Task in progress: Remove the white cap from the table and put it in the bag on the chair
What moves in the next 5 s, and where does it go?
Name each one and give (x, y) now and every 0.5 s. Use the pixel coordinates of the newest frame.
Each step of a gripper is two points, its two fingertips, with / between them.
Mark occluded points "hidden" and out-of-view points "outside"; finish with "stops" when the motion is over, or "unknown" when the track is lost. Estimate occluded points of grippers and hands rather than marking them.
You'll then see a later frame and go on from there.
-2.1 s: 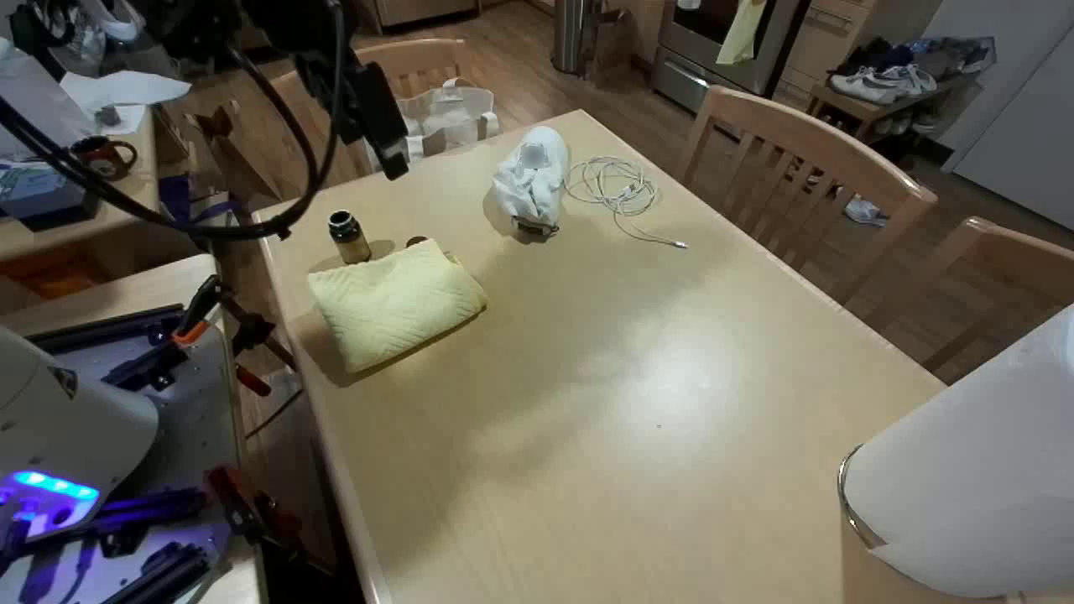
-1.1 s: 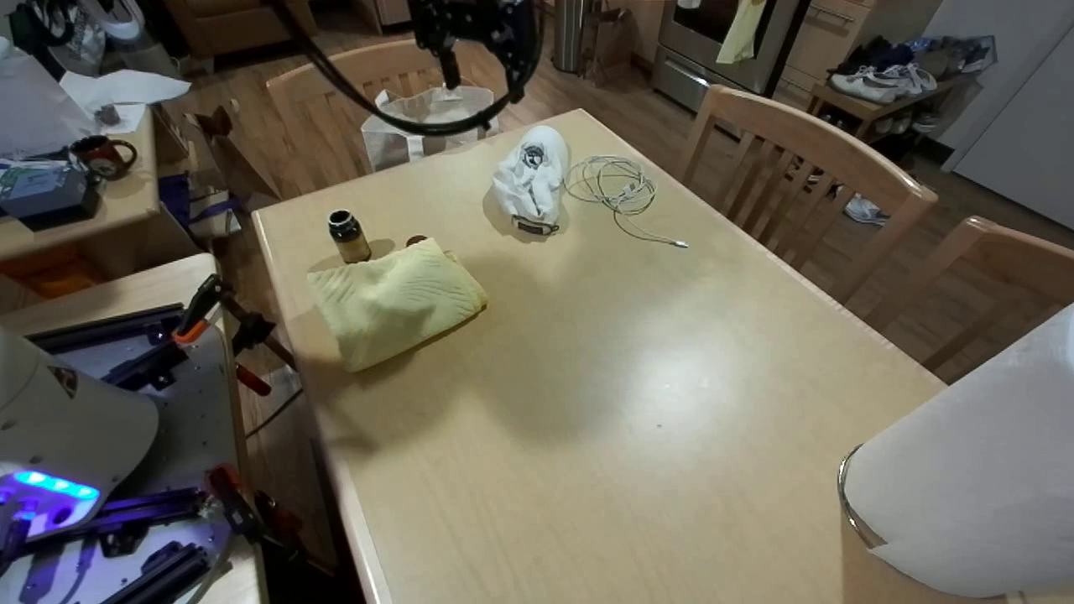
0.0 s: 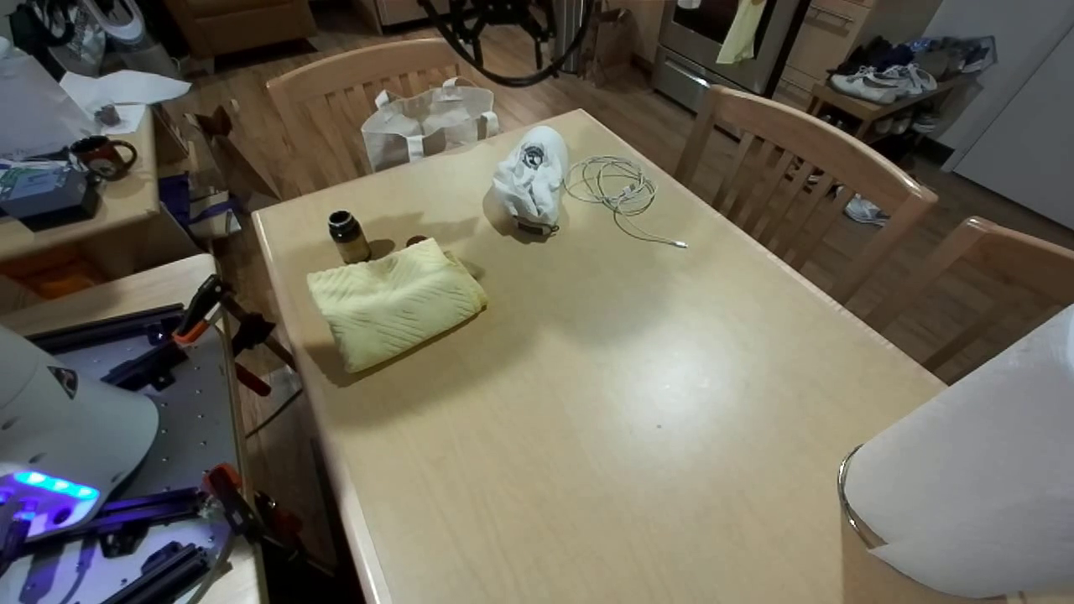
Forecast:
gripper: (538, 68)/(483, 69) (524, 67)/(472, 79) (510, 72)/(461, 86) (510, 105)/(465, 123) (498, 134)/(457, 151) (512, 130)/(475, 153) (518, 143)/(482, 165) (531, 143)/(497, 166) (519, 170)/(487, 190) (523, 179)/(506, 190) (520, 191)/(518, 192)

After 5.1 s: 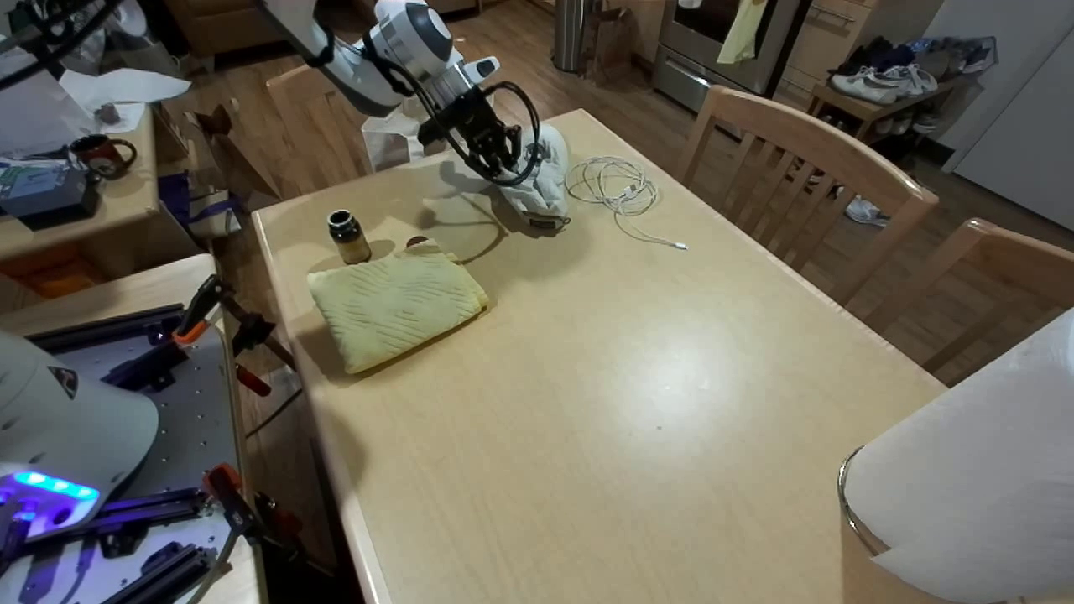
white cap: (535, 173) (526, 111) (503, 80) (479, 51) (455, 22) (436, 30) (427, 49) (434, 83) (439, 113) (441, 124) hidden
gripper: (520, 182)/(518, 183) (512, 107)/(509, 108) (498, 78)/(494, 80) (470, 51)/(467, 53) (430, 4)/(427, 6) (426, 9)/(423, 10) (394, 31)/(392, 32) (405, 59)/(402, 60) (419, 71)/(416, 72) (432, 73)/(410, 79) (454, 56)/(414, 66)

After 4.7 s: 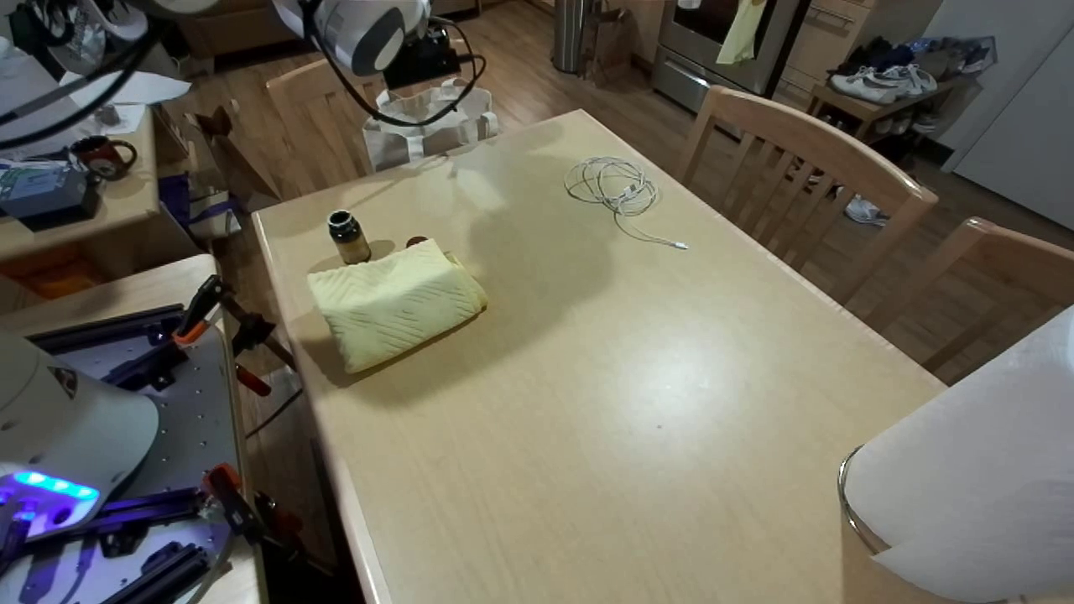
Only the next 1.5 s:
gripper: (436, 61)/(405, 69) (472, 55)/(431, 67) (475, 93)/(432, 106) (458, 132)/(413, 141)

